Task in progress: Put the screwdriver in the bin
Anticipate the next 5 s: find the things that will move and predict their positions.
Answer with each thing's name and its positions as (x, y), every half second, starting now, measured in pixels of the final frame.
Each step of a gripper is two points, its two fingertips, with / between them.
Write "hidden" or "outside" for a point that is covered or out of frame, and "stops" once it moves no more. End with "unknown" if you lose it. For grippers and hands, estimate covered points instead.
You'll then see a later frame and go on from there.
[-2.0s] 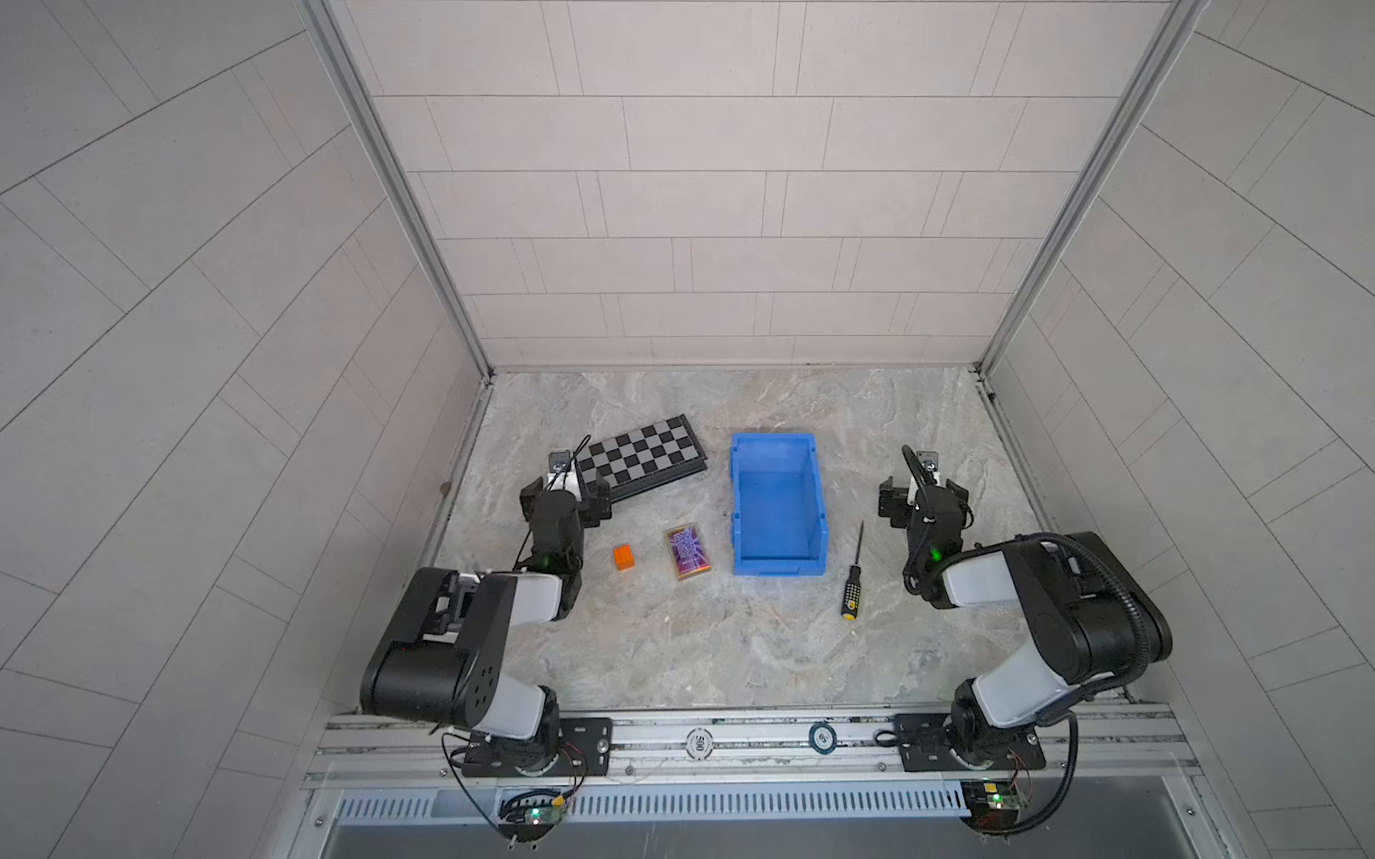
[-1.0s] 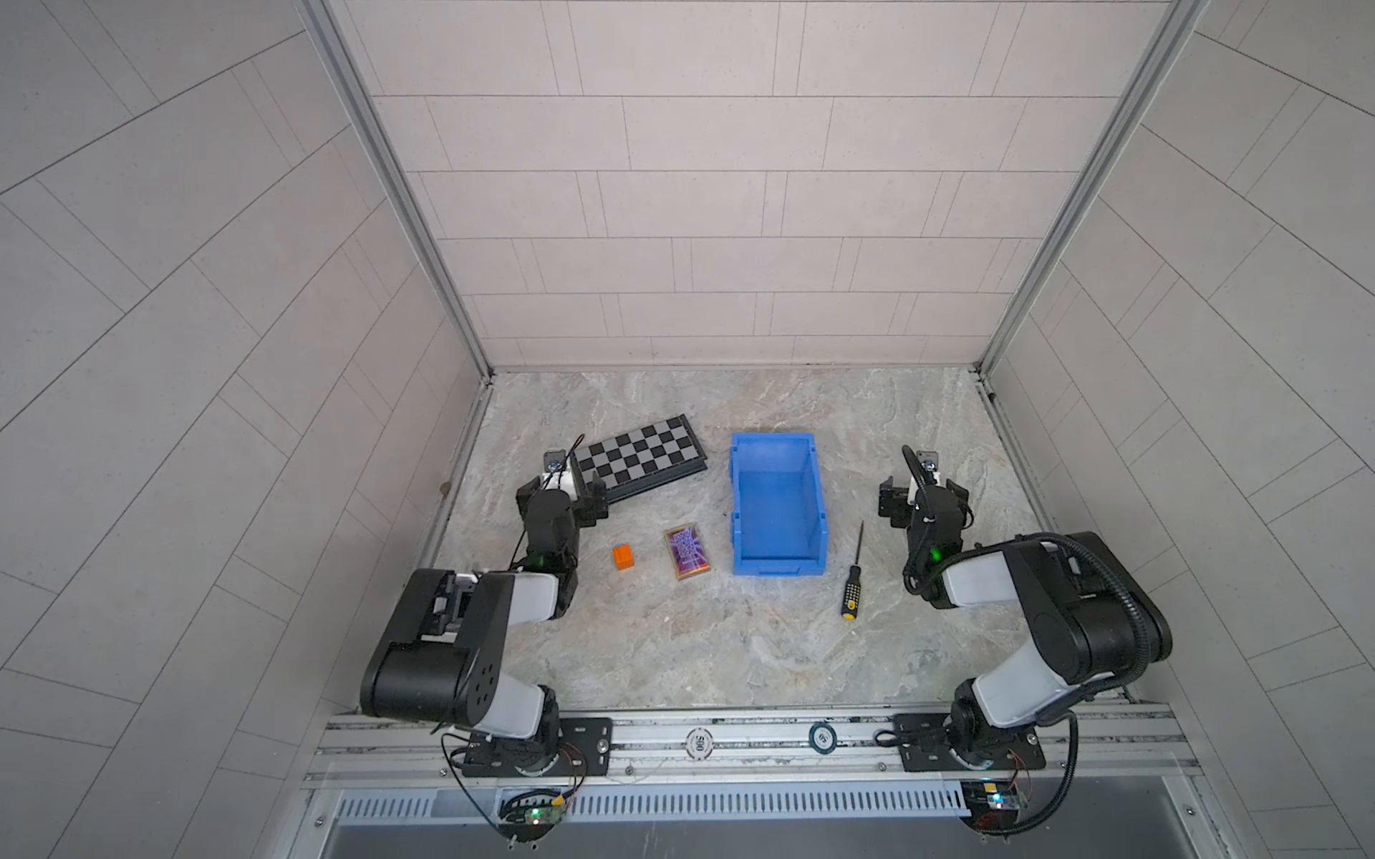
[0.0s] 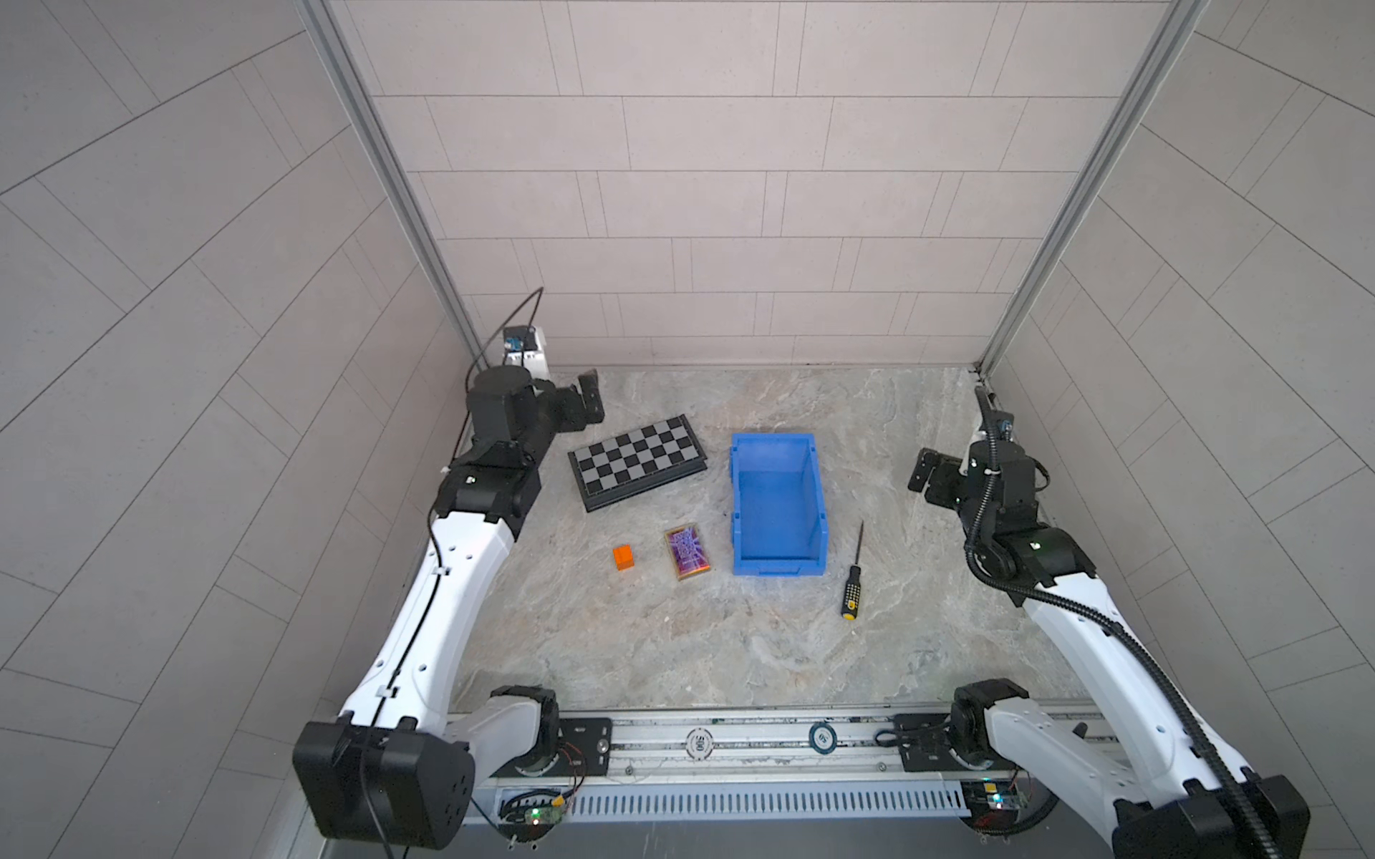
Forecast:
left gripper: (516, 387)/(591, 376) (559, 410)/(617, 408) (585, 418)/(632, 419) (609, 421)/(647, 421) stops
right gripper: (919, 460)/(997, 475) (913, 511)/(984, 511) (900, 534)/(954, 526) (866, 565)/(905, 552) (842, 582)/(876, 575) (838, 595)/(871, 593) (842, 599)/(870, 595) (847, 599)/(870, 595) stops

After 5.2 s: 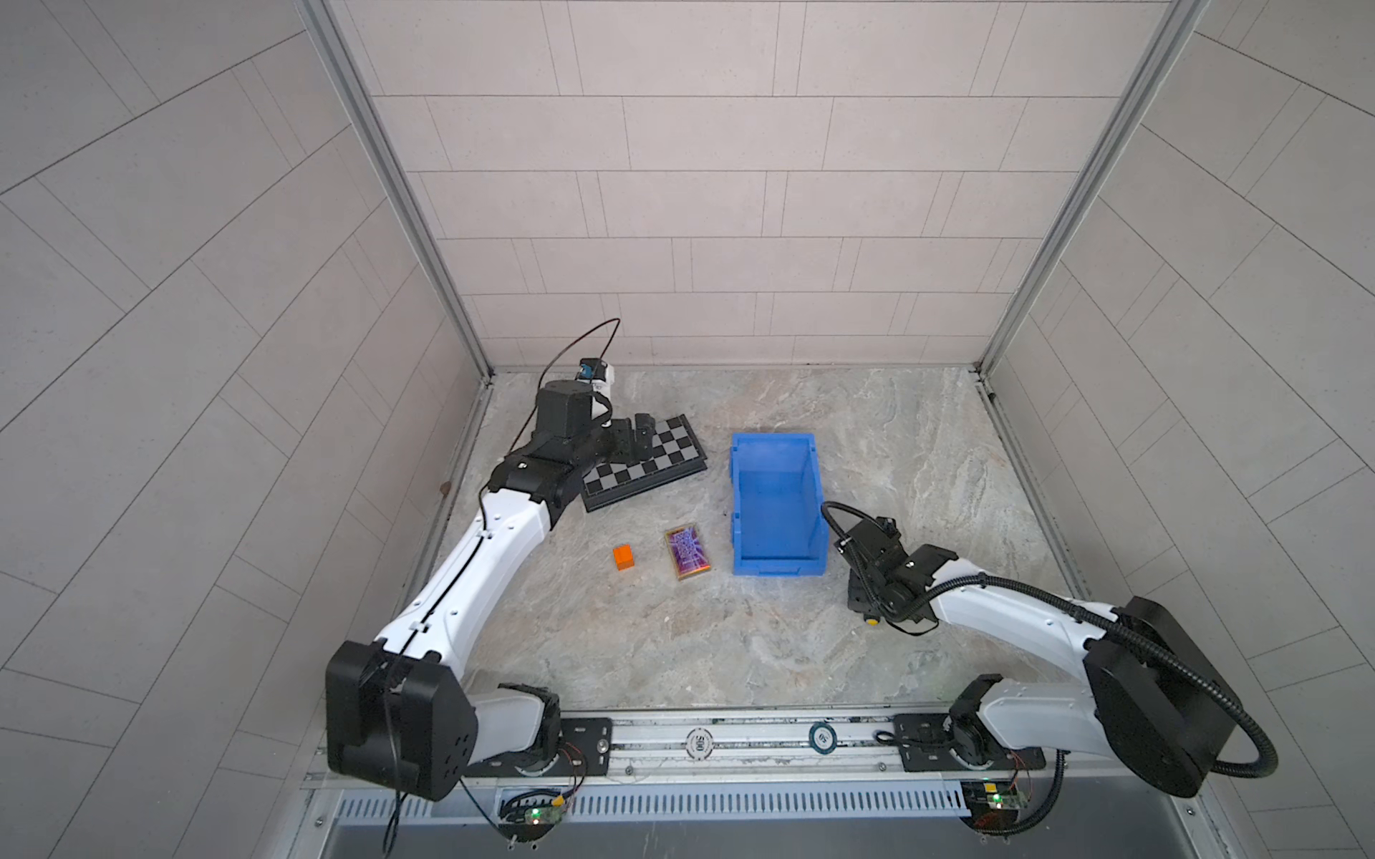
black and yellow screwdriver: (864, 580) (864, 579) hidden hidden hidden hidden (773, 509) stops
right gripper: (853, 601)/(874, 597) (855, 603)/(877, 599) (842, 553)/(863, 548) (814, 510)/(835, 506) (774, 510)/(795, 505) (763, 520)/(784, 516) (763, 531)/(784, 526) stops

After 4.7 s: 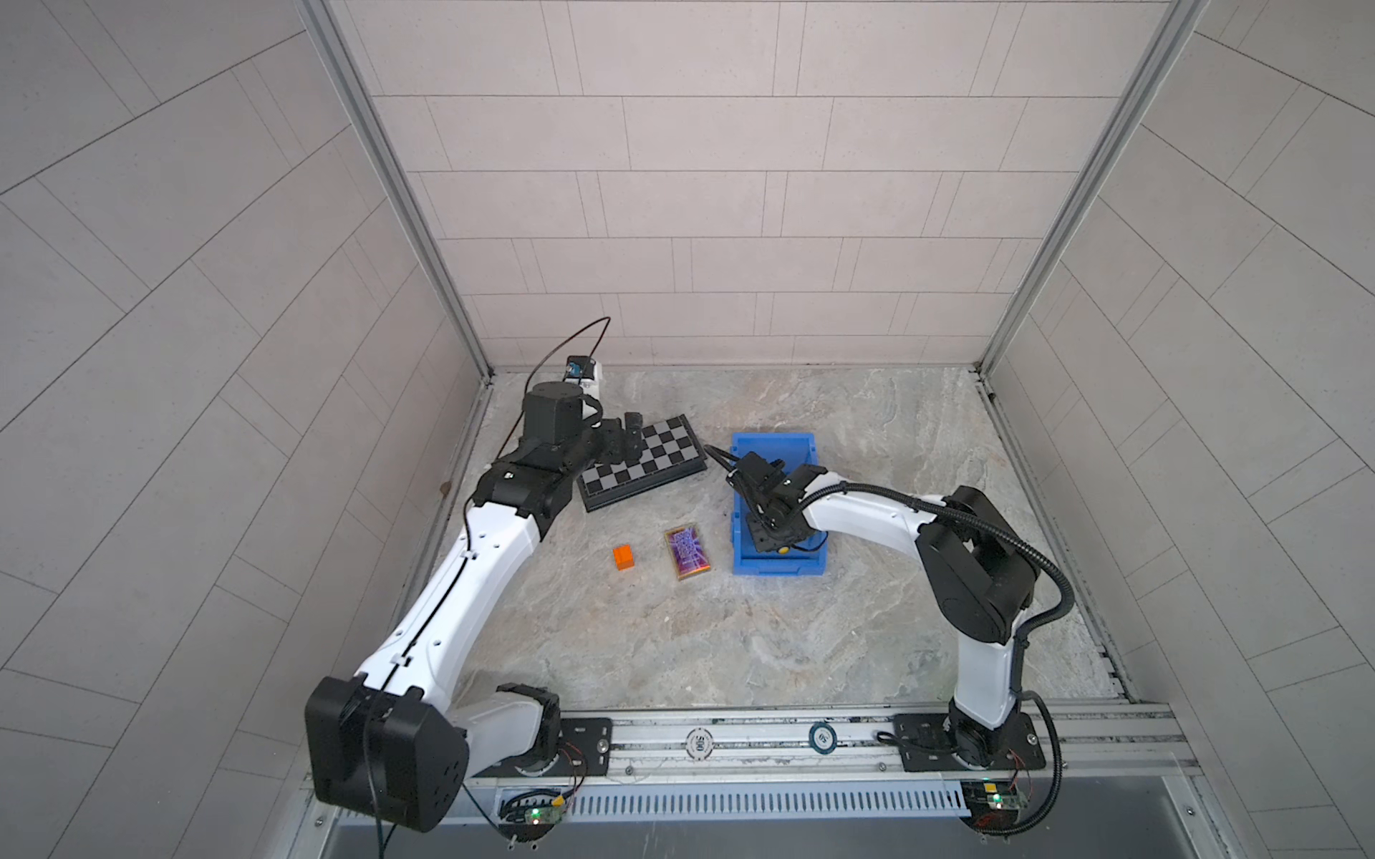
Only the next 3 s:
left gripper: (593, 419)/(634, 419) (593, 419)/(634, 419) (593, 419)/(634, 419) (516, 442)/(593, 432) (516, 483)/(594, 476) (518, 500)/(595, 496) (522, 494)/(599, 492)
right gripper: (761, 539)/(786, 535) (757, 535)/(790, 528) (761, 500)/(795, 492) (851, 464)/(896, 457) (873, 489)/(939, 487) (883, 498)/(958, 502) (885, 490)/(960, 494)

